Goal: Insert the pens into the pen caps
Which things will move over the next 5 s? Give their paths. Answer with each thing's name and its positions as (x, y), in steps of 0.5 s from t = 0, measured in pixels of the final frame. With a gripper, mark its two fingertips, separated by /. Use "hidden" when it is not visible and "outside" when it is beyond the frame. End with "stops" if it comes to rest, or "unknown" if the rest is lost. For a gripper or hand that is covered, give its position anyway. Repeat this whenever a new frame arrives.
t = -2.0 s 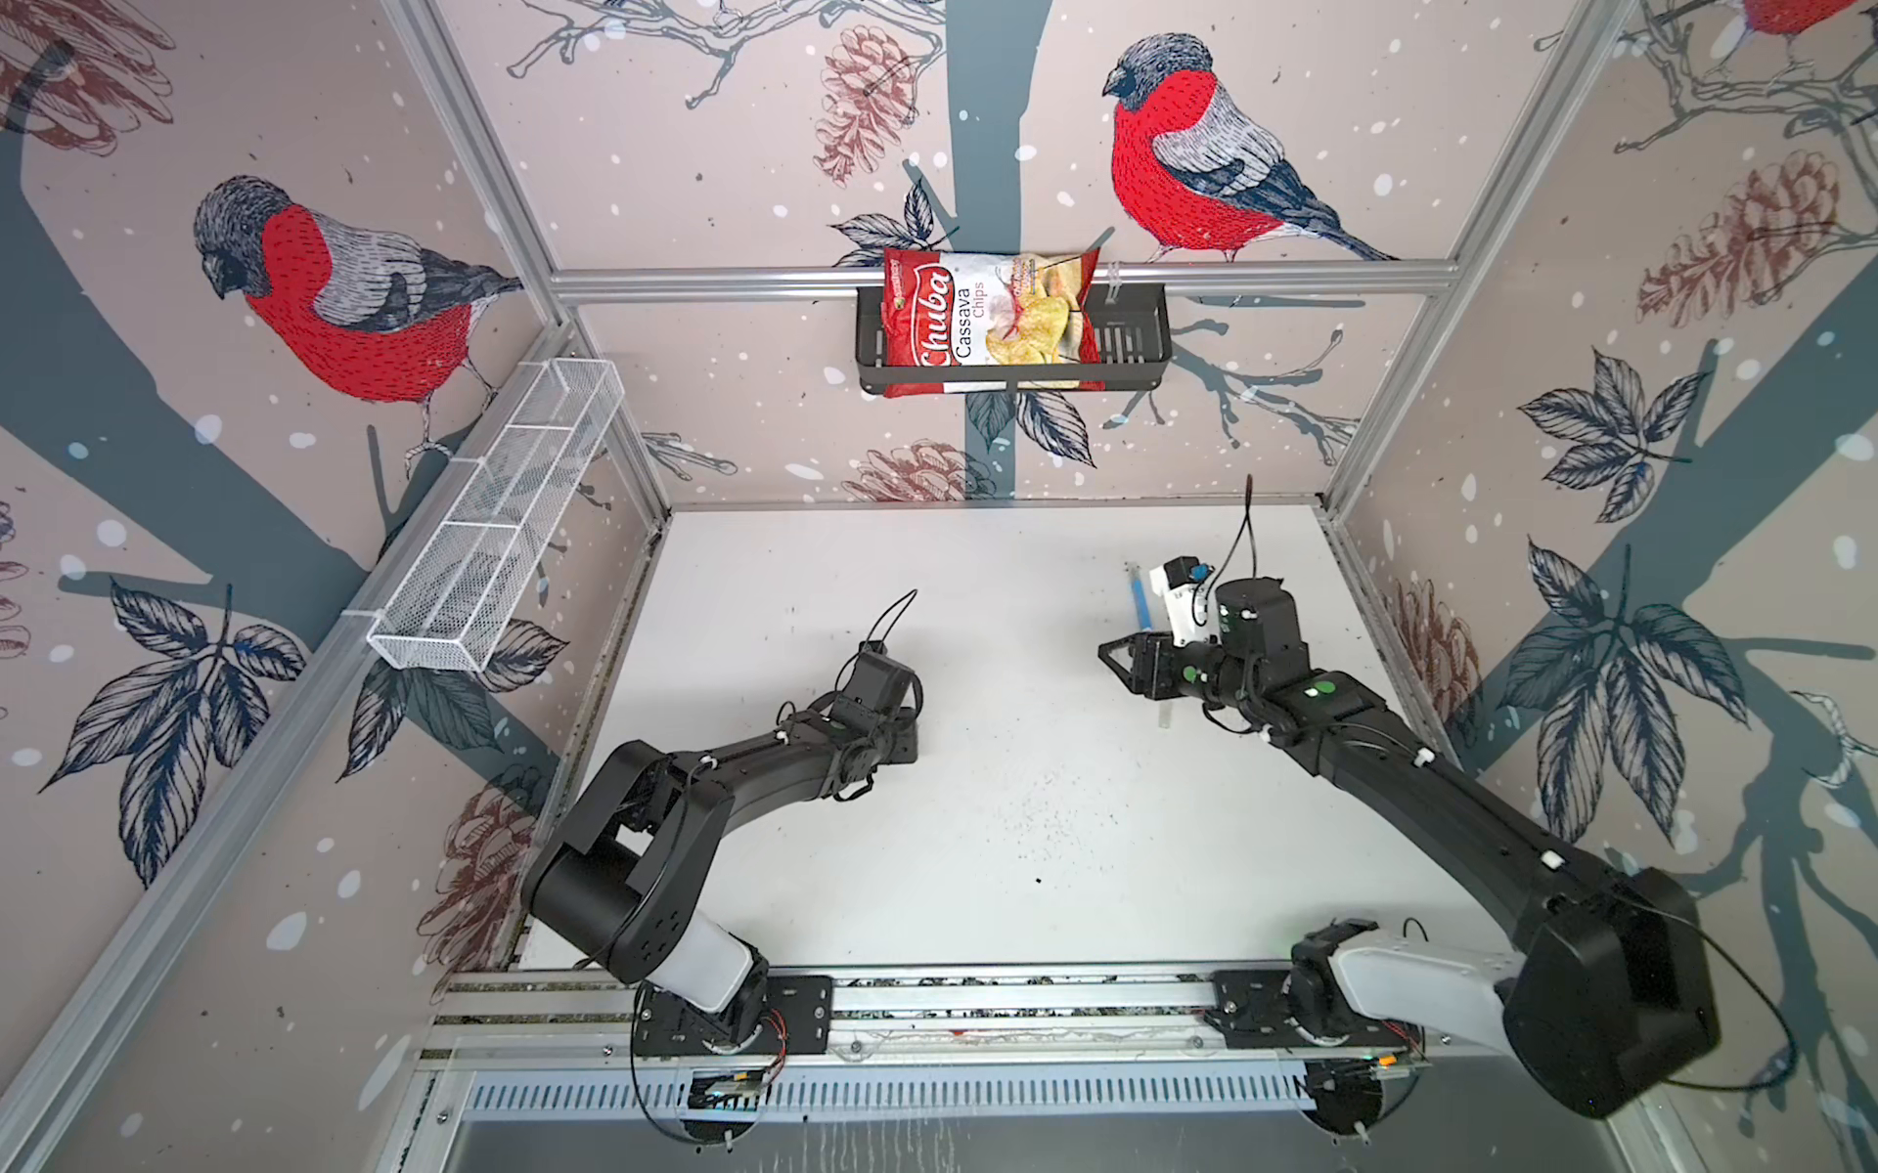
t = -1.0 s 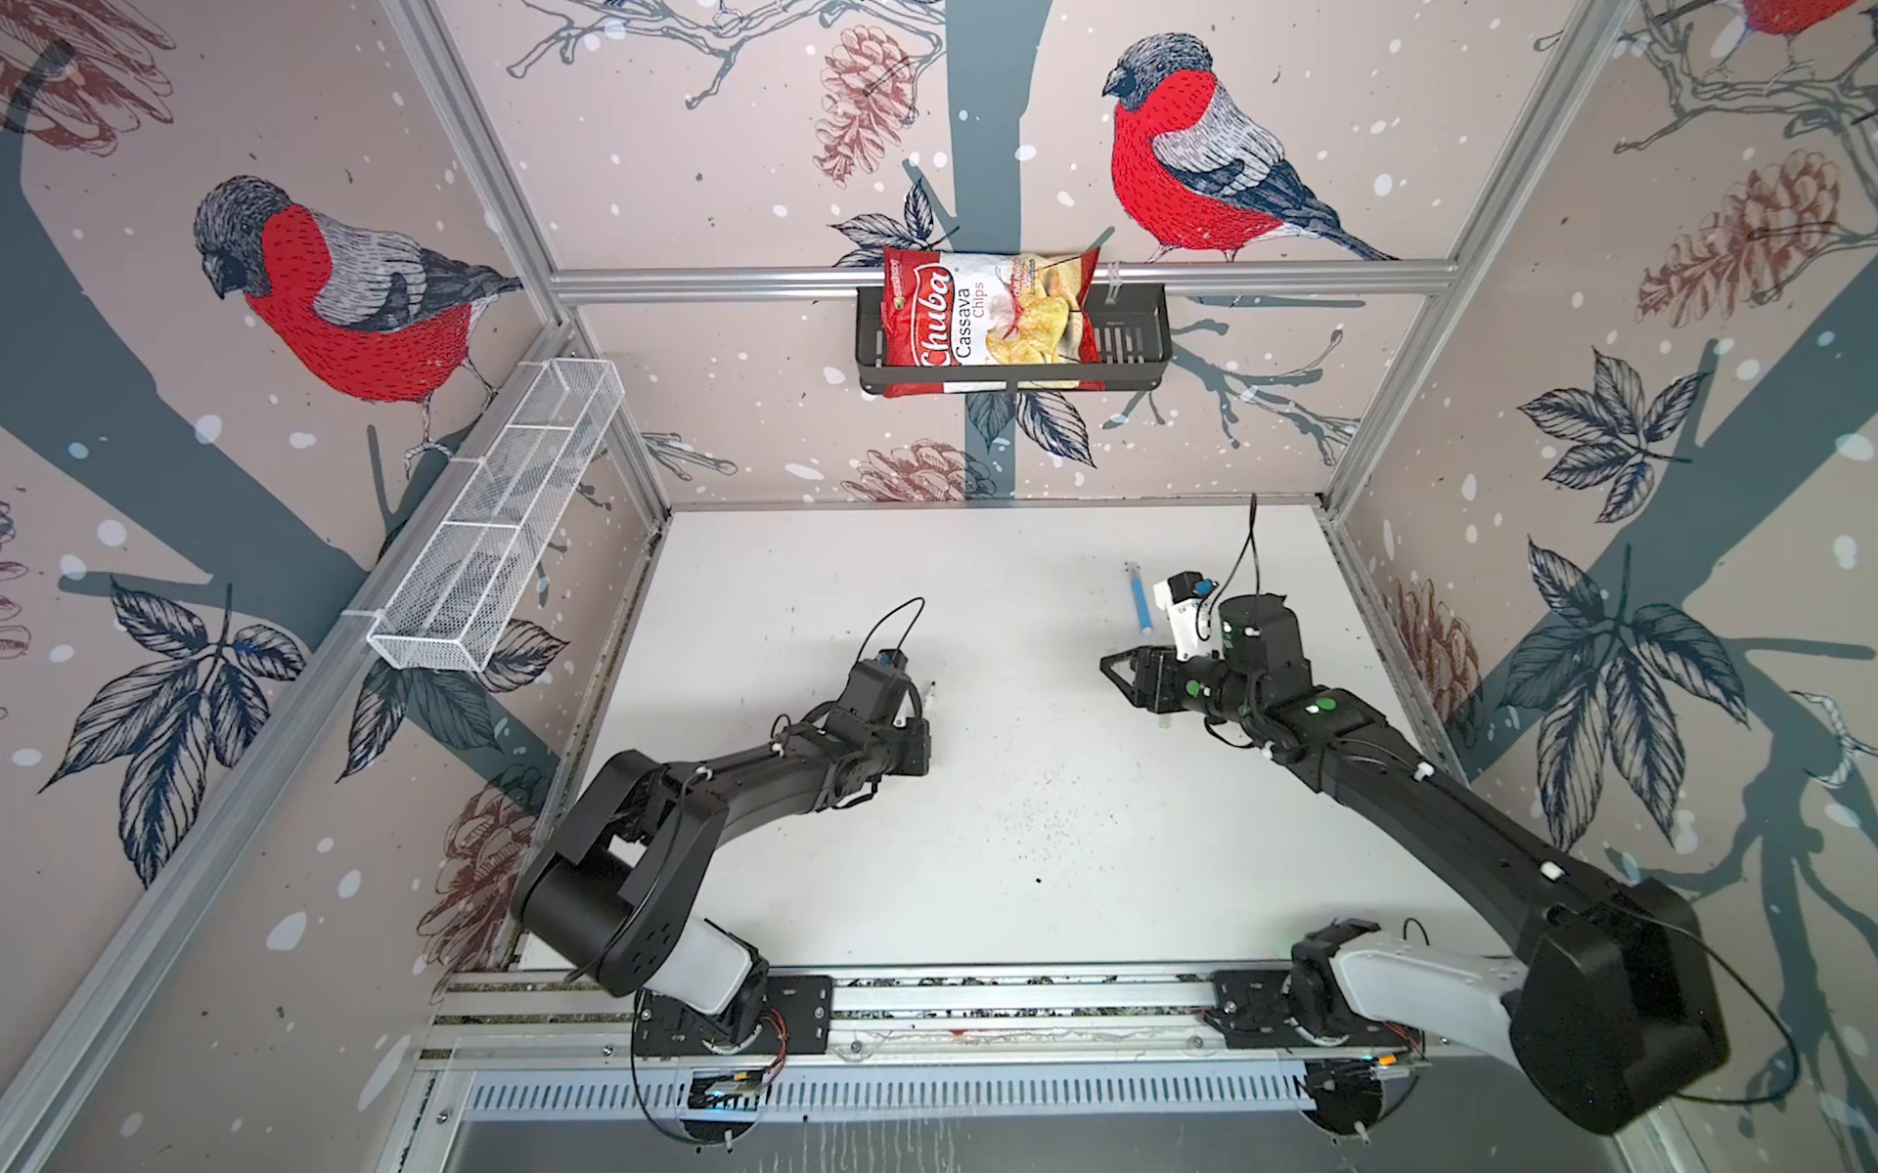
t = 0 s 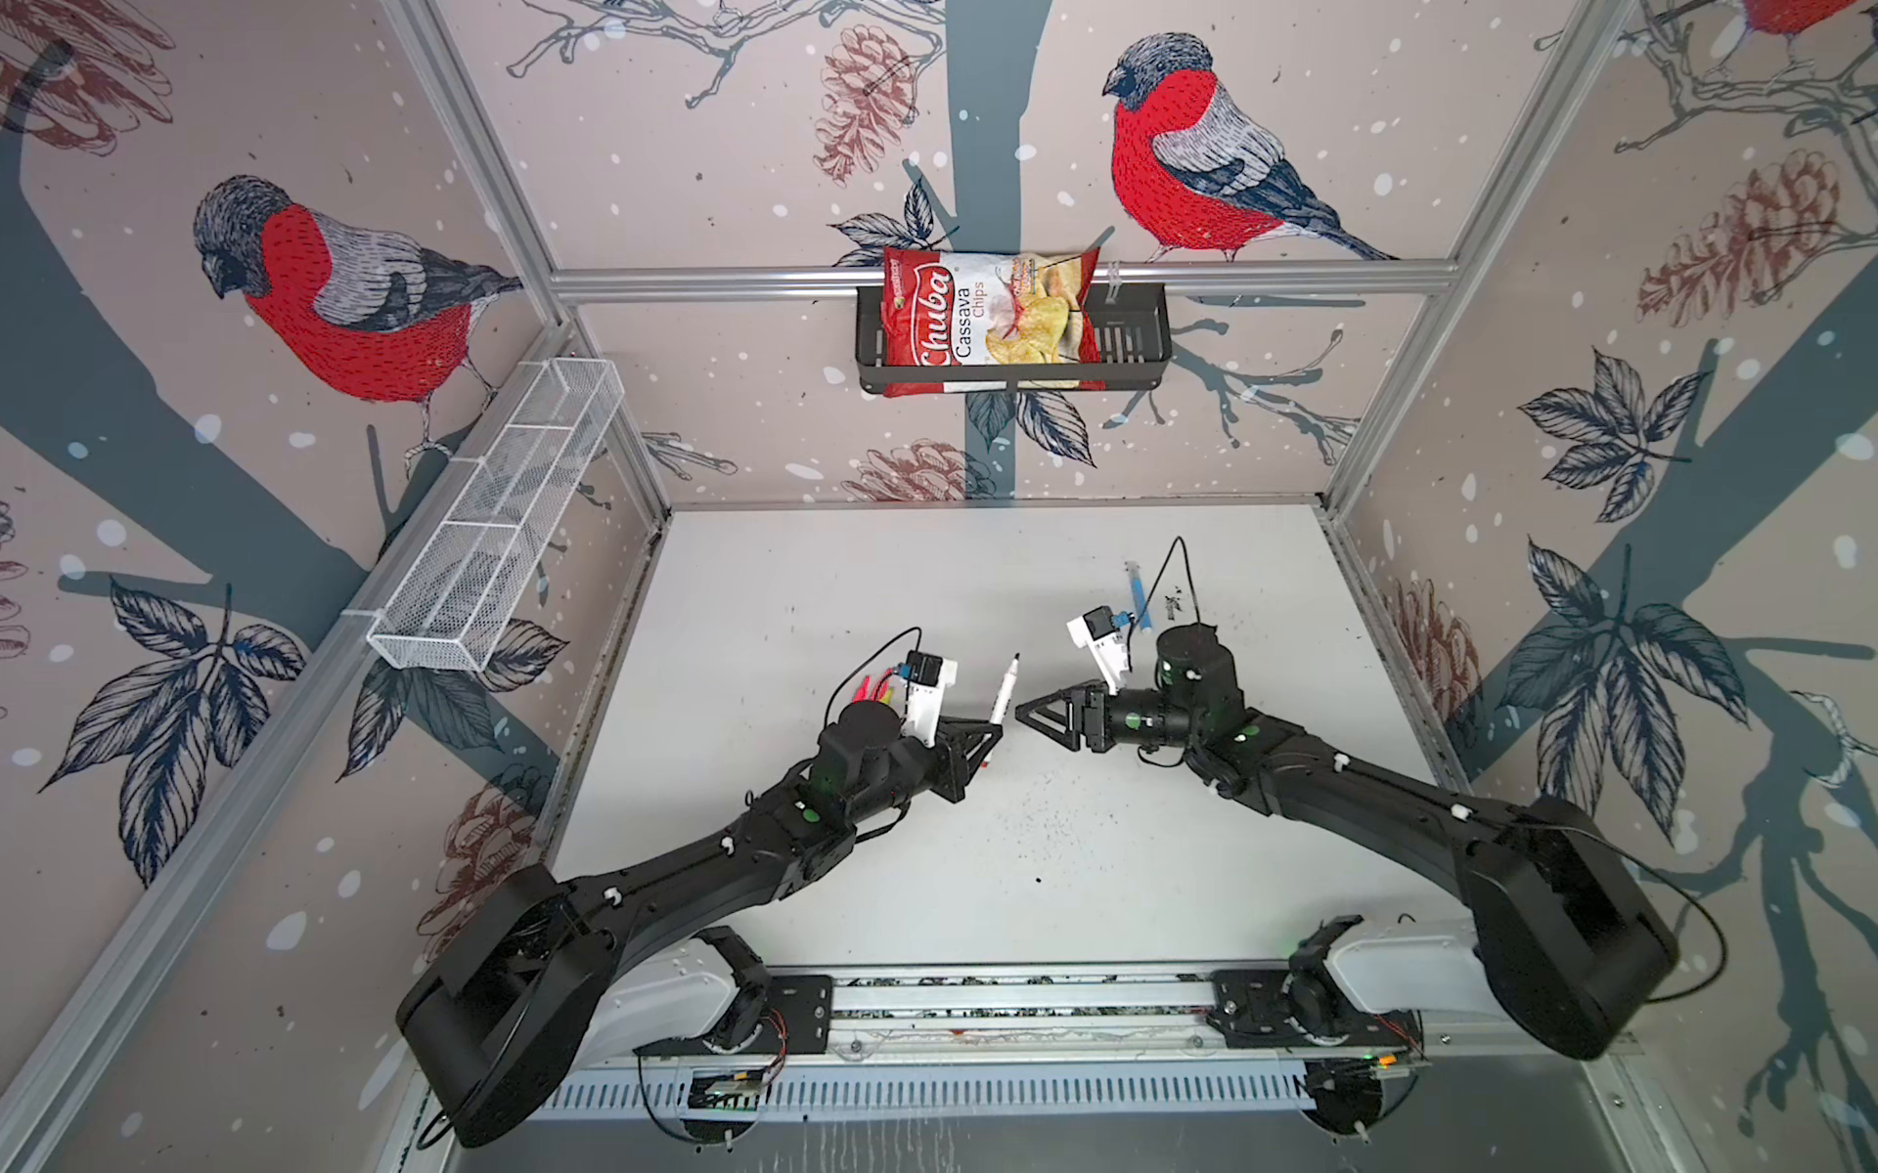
robot's left gripper: (992, 727)/(1000, 731) (1012, 737)/(1019, 741) (1020, 741)/(1034, 748) (1030, 745)/(1034, 748) (1016, 740)/(1024, 744) (1004, 744)/(1012, 748) (1004, 743)/(1012, 747) (996, 746)/(1004, 750) (993, 746)/(1001, 750) stops
robot's right gripper: (1018, 713)/(1035, 706) (1005, 708)/(1016, 704) (1008, 707)/(1013, 706) (1008, 709)/(1012, 708) (1031, 686)/(1052, 682) (1152, 661)/(1189, 676) (1206, 678)/(1244, 702) (1193, 677)/(1229, 698) (1177, 672)/(1210, 690) (1152, 659)/(1185, 673) (1138, 640)/(1171, 653)

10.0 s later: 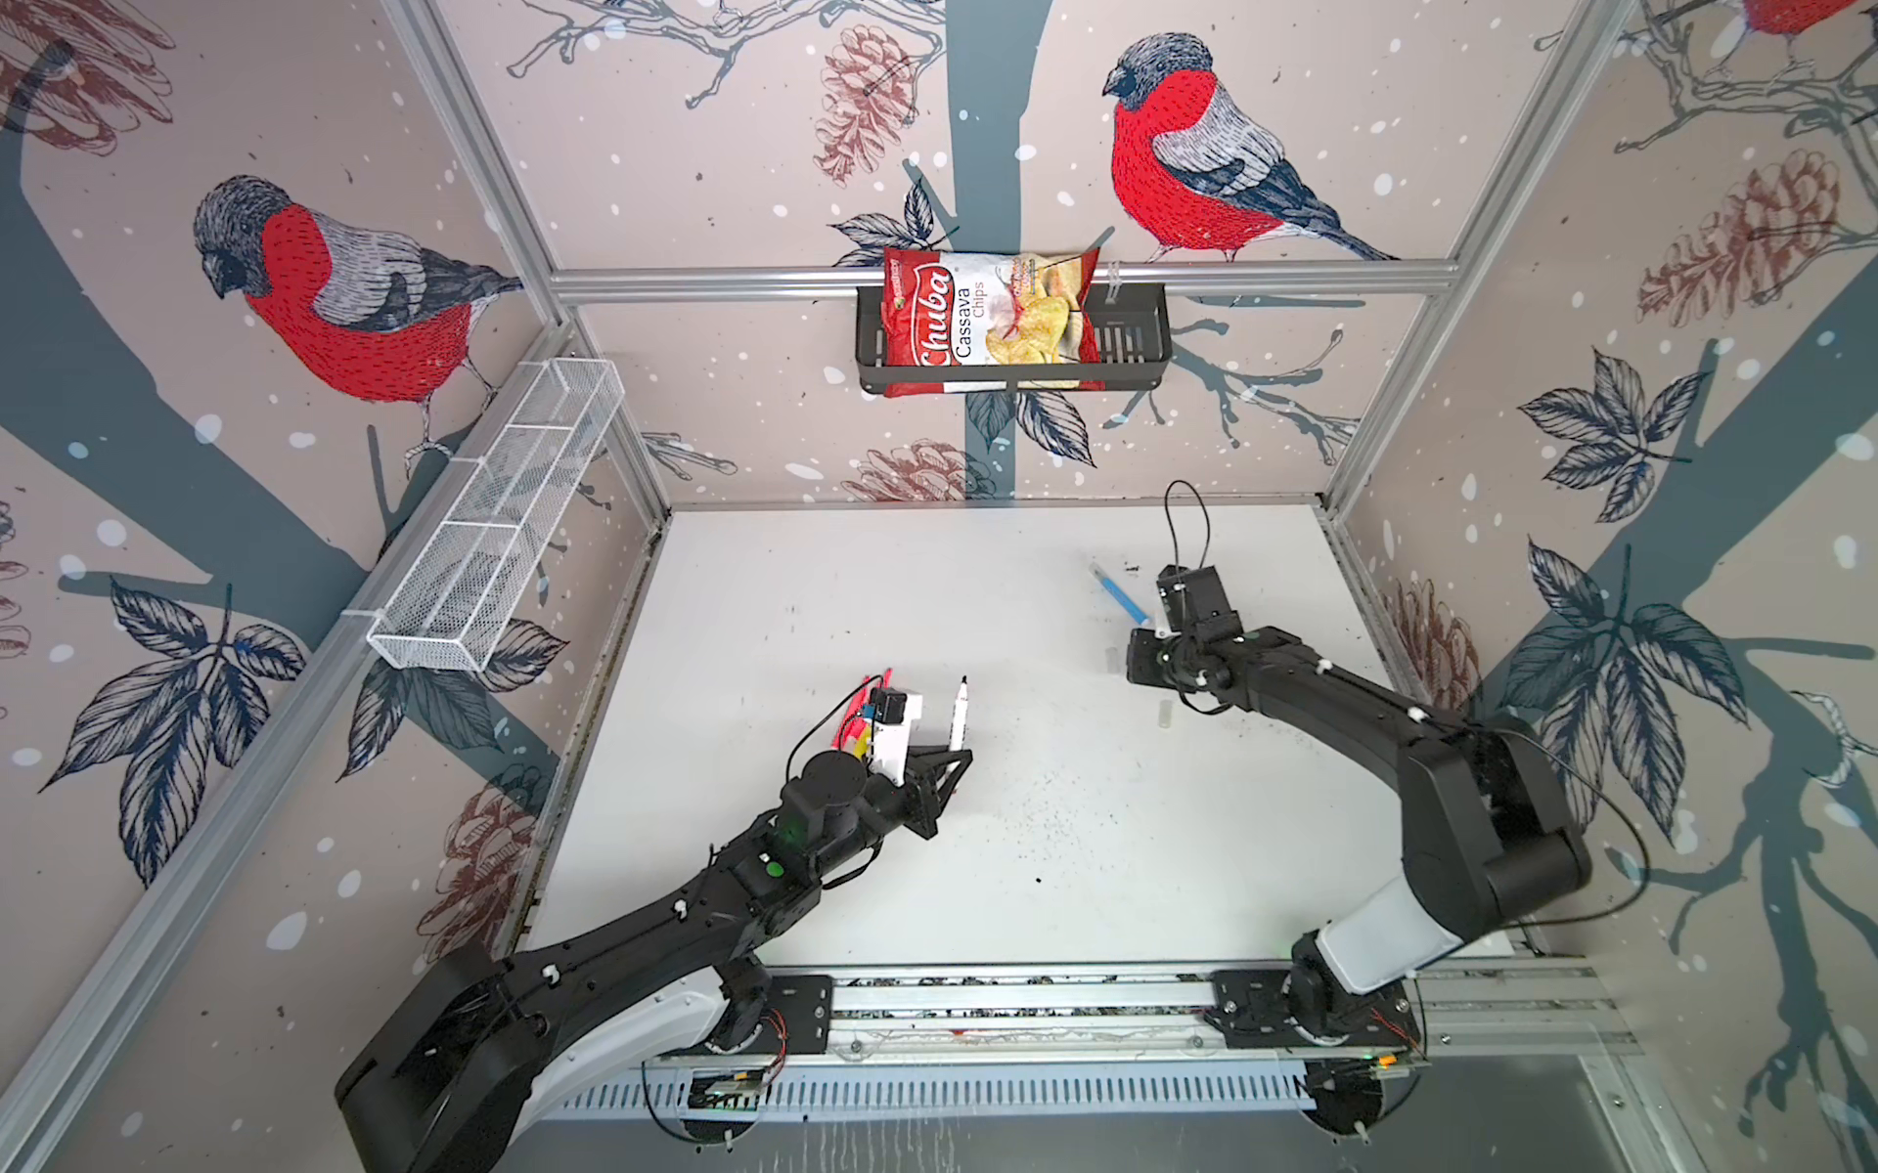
white pen: (957, 724) (983, 739) (1015, 736) (1030, 732) (1045, 729) (1051, 727) (1049, 727) (1048, 728) (1045, 731) stops
red pen cap: hidden (1112, 633) (1089, 645) (1079, 651) (1069, 657) (1062, 666) (1056, 669) (1051, 668) stops
robot's left gripper: (961, 750)/(969, 755) (987, 764)/(995, 769) (1020, 762)/(1027, 767) (1042, 756)/(1049, 762) (1055, 750)/(1062, 755) (1058, 745)/(1065, 751) (1059, 742)/(1066, 748) (1054, 740)/(1061, 745) (1051, 743)/(1057, 748) stops
robot's right gripper: (1132, 660)/(1141, 661) (1107, 618)/(1114, 618) (1083, 626)/(1088, 624) (1070, 631)/(1073, 630) (1062, 635)/(1065, 633) (1057, 643)/(1060, 641) (1052, 656)/(1054, 653) (1047, 662)/(1050, 659) (1046, 667)/(1050, 663) (1040, 669)/(1044, 665) (1033, 677)/(1037, 673)

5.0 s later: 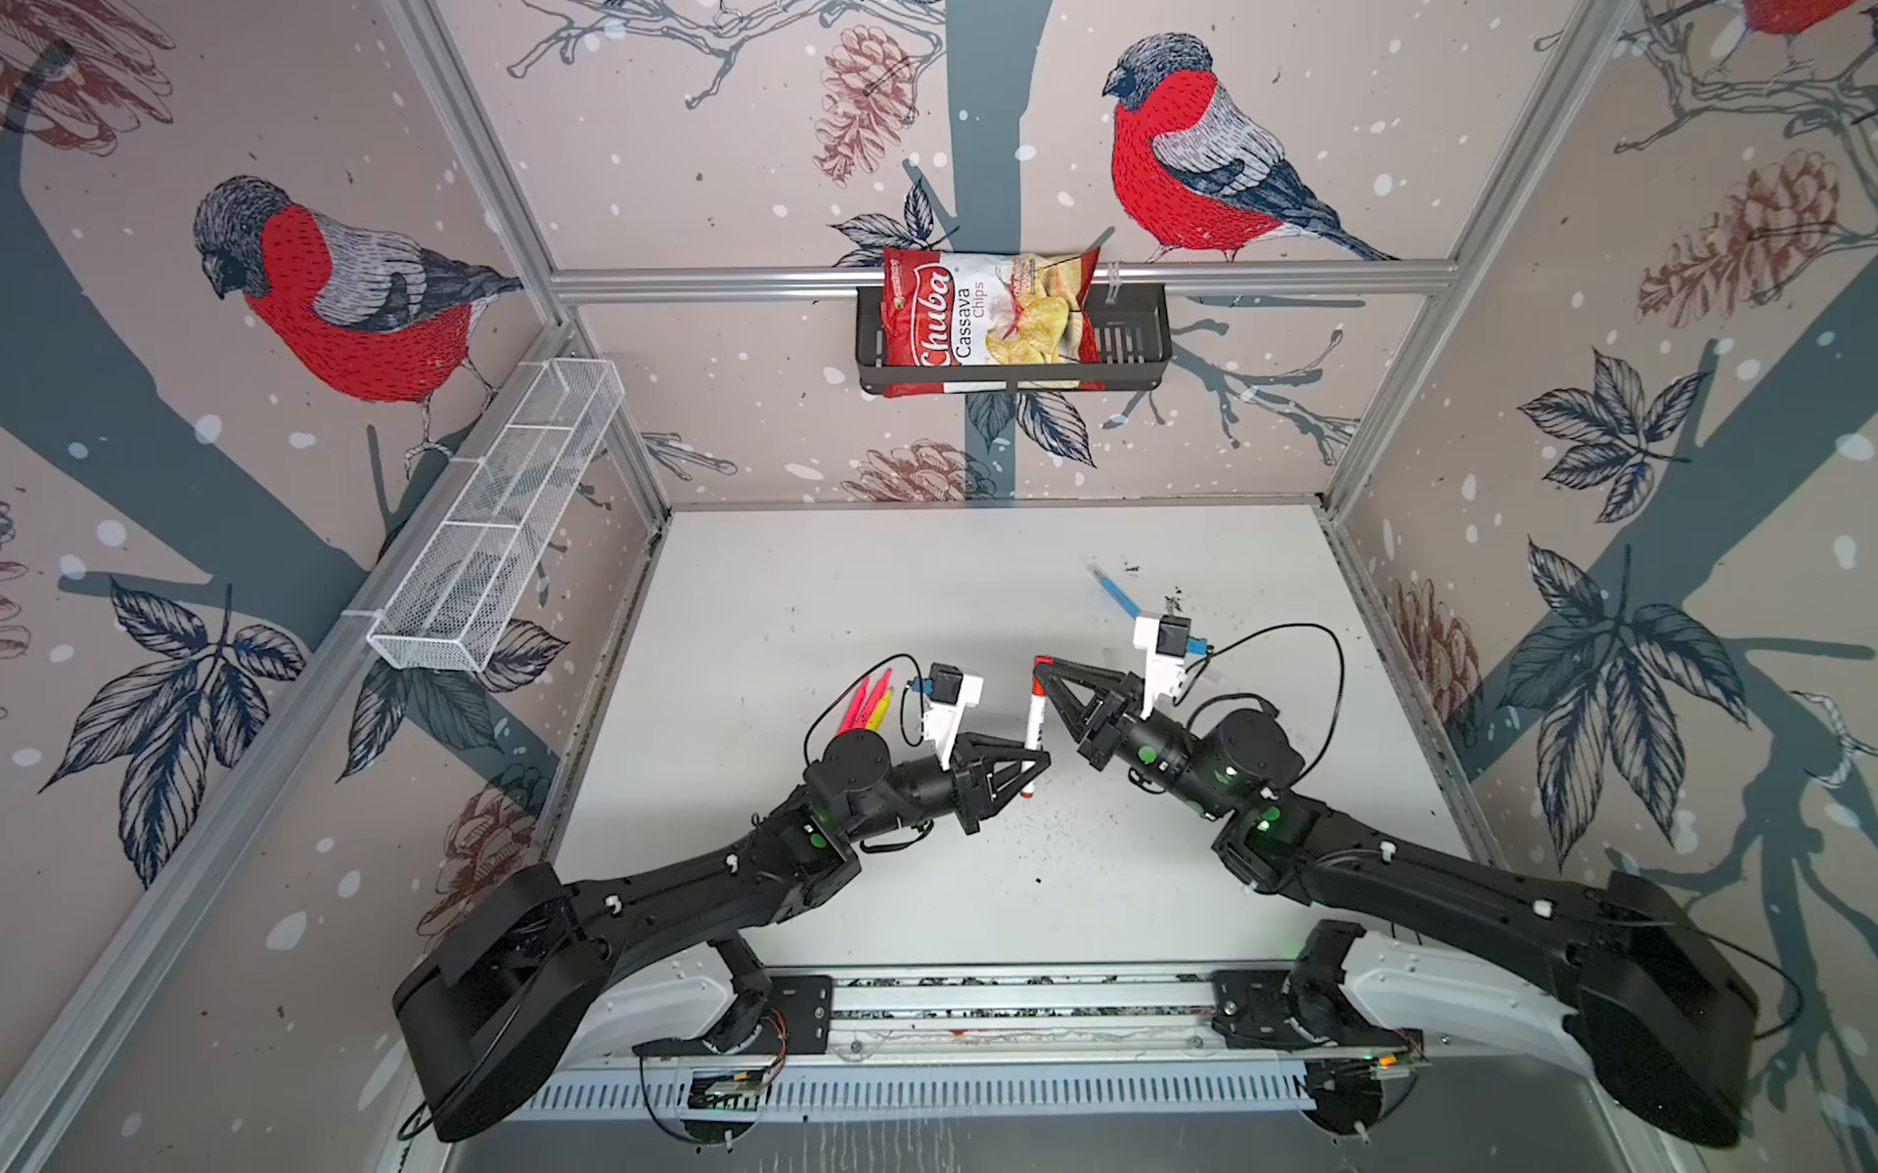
white pen: (1033, 733) (1029, 737) (1018, 730) (994, 706) (971, 683) (960, 671) (969, 678) (978, 685) (991, 684) (1009, 672) (1074, 633)
red pen cap: (1039, 674) (1037, 678) (1024, 671) (993, 649) (963, 626) (950, 616) (963, 624) (975, 632) (990, 633) (1006, 625) (1074, 592)
robot's left gripper: (1041, 744)/(1046, 750) (1038, 748)/(1042, 754) (1032, 746)/(1035, 751) (1021, 732)/(1026, 738) (981, 681)/(988, 686) (970, 679)/(977, 684) (986, 690)/(994, 695) (995, 699)/(1003, 704) (995, 701)/(1004, 706) (985, 697)/(1015, 714) (931, 723)/(967, 735)
robot's right gripper: (1033, 677)/(1037, 673) (1033, 682)/(1037, 678) (1030, 679)/(1033, 674) (1011, 671)/(1016, 667) (1017, 738)/(1035, 707) (1017, 729)/(1038, 700) (965, 691)/(992, 666) (959, 692)/(982, 673) (956, 686)/(973, 673) (983, 671)/(992, 665) (1056, 632)/(1066, 630)

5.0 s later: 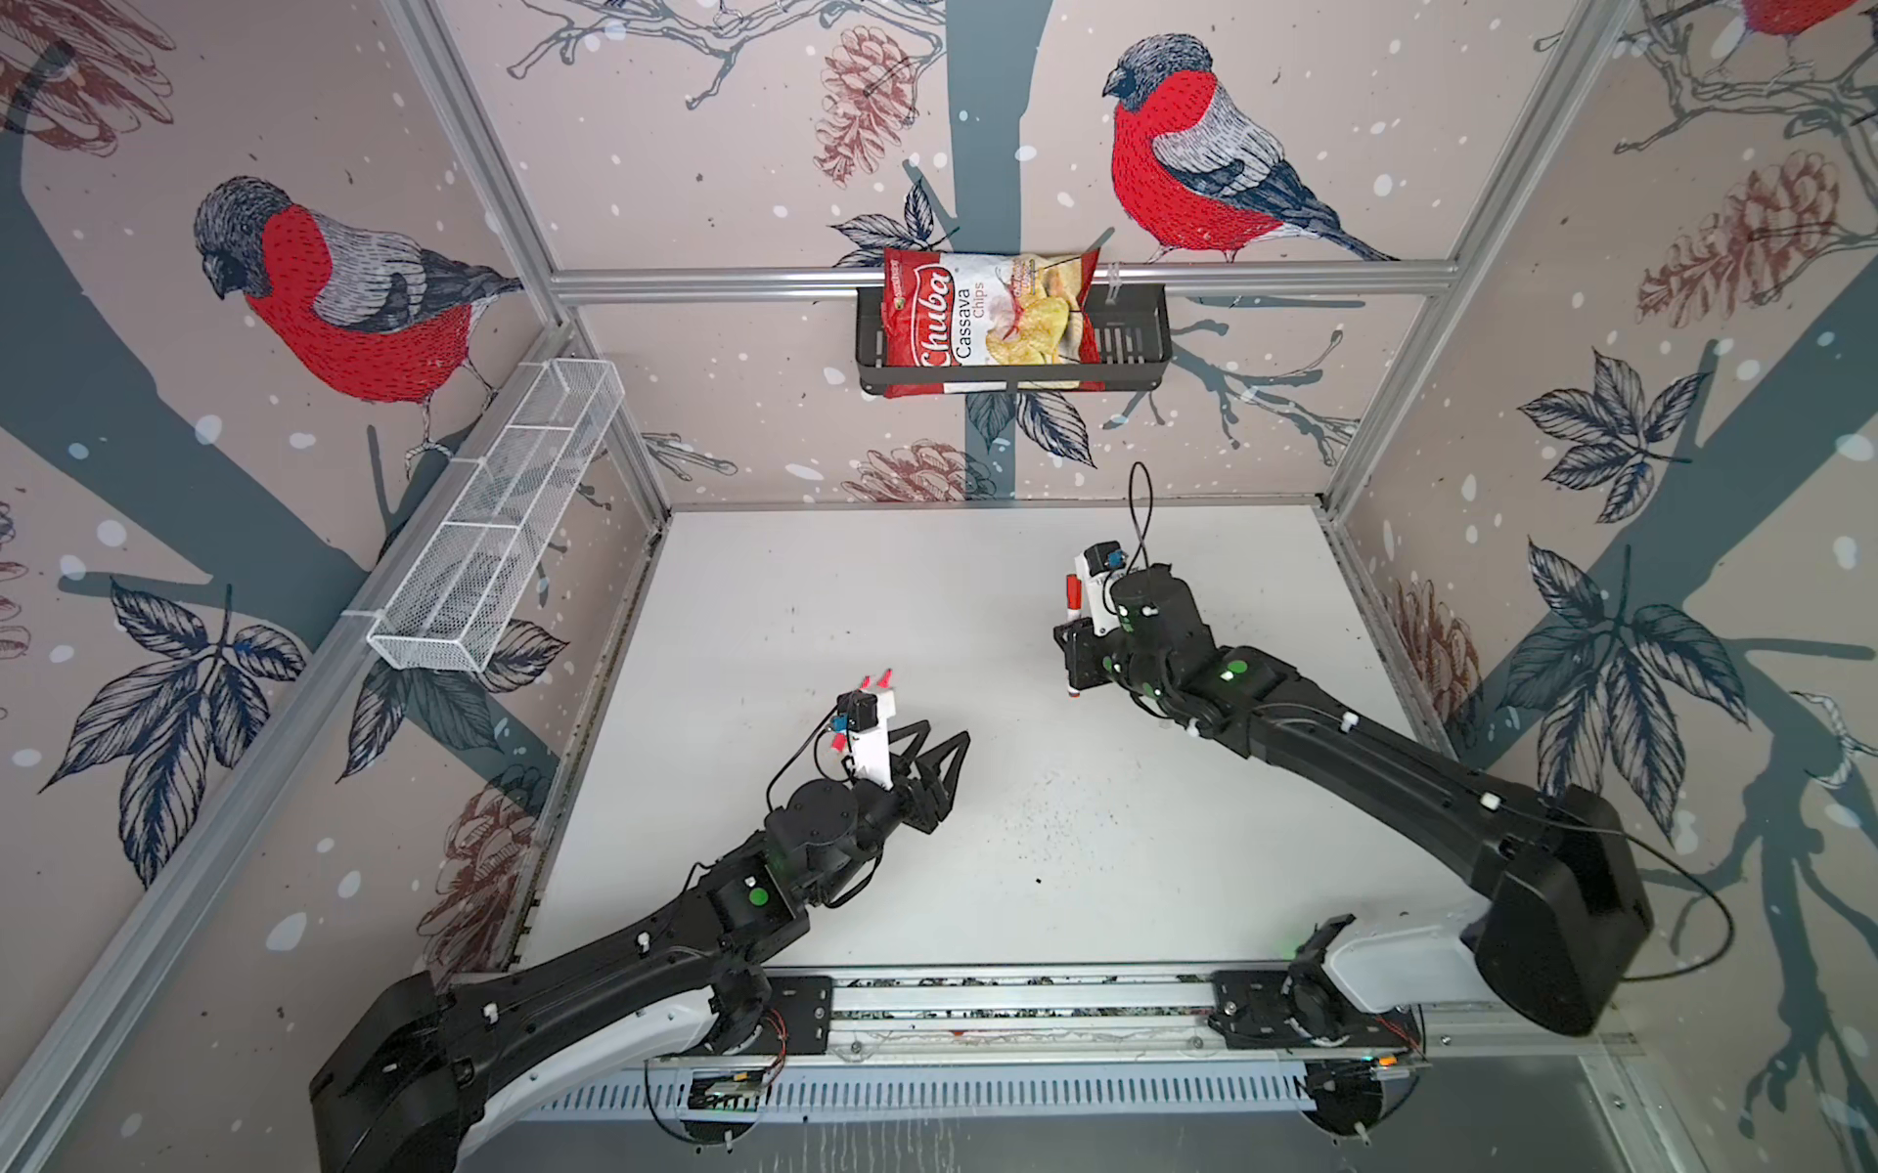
robot's left gripper: (931, 723)/(967, 735) (880, 735)/(921, 733) (869, 742)/(909, 736) (868, 742)/(907, 736) stops
robot's right gripper: (1056, 632)/(1066, 630) (1076, 605)/(1087, 604) (1105, 608)/(1115, 604) (1113, 609)/(1122, 605) (1102, 613)/(1125, 601) (1114, 624)/(1139, 616) (1114, 640)/(1132, 636) (1088, 632)/(1098, 630) stops

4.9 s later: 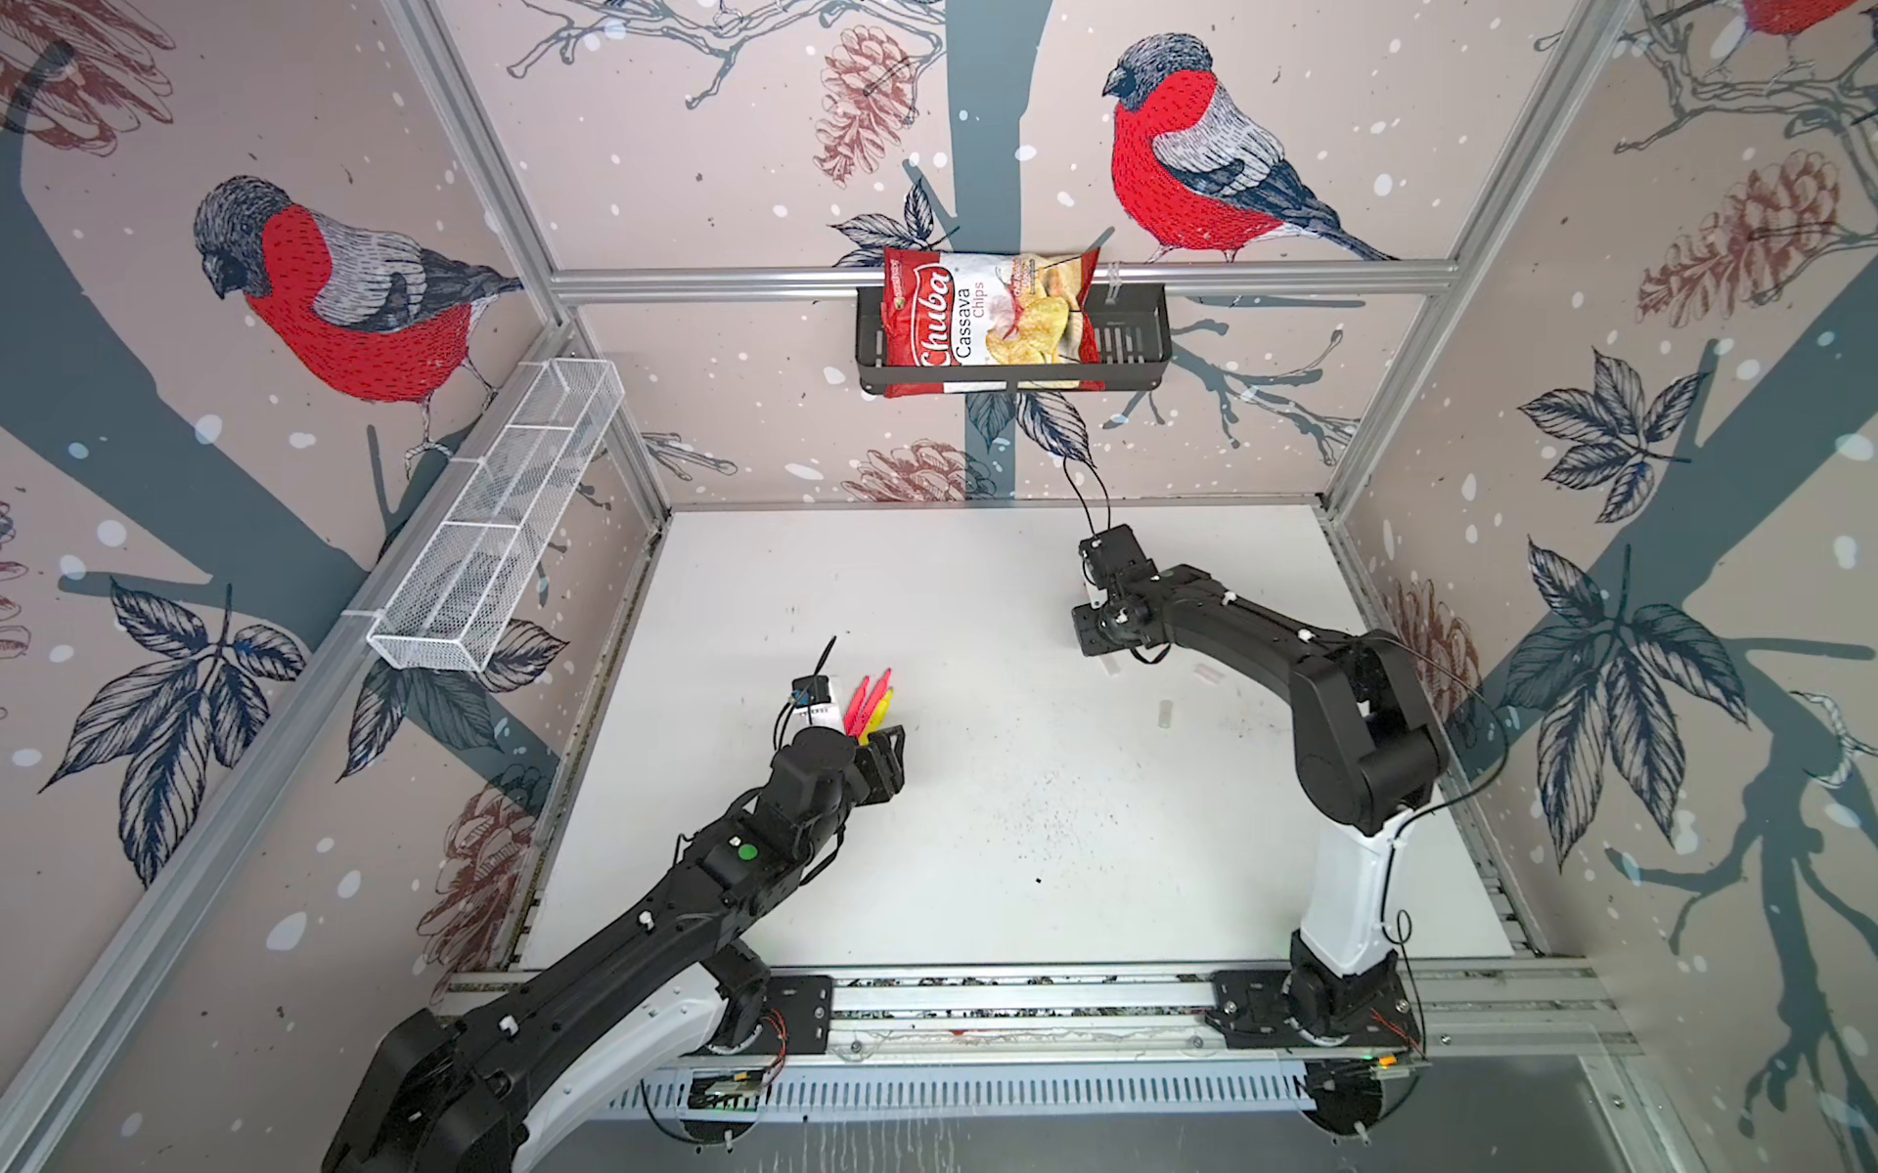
yellow pen: (874, 721) (874, 721) (874, 721) hidden hidden hidden (892, 729) (938, 717) (972, 710) (988, 712) (998, 713)
robot's left gripper: (858, 738)/(900, 730) (849, 730)/(896, 719) (840, 748)/(885, 736) (842, 750)/(884, 740) (848, 755)/(885, 747) (861, 751)/(887, 747) (889, 753)/(899, 752) (941, 746)/(950, 748) (959, 740)/(968, 743) (981, 747)/(989, 750) (988, 748)/(996, 752)
robot's right gripper: (1085, 635)/(1108, 629) (1063, 630)/(1096, 621) (1062, 647)/(1093, 637) (1061, 654)/(1092, 644) (1060, 656)/(1091, 646) (1063, 656)/(1093, 647) (1066, 654)/(1097, 645) (1055, 674)/(1084, 665) (1025, 698)/(1048, 686) (996, 703)/(1015, 691) (993, 702)/(1000, 697)

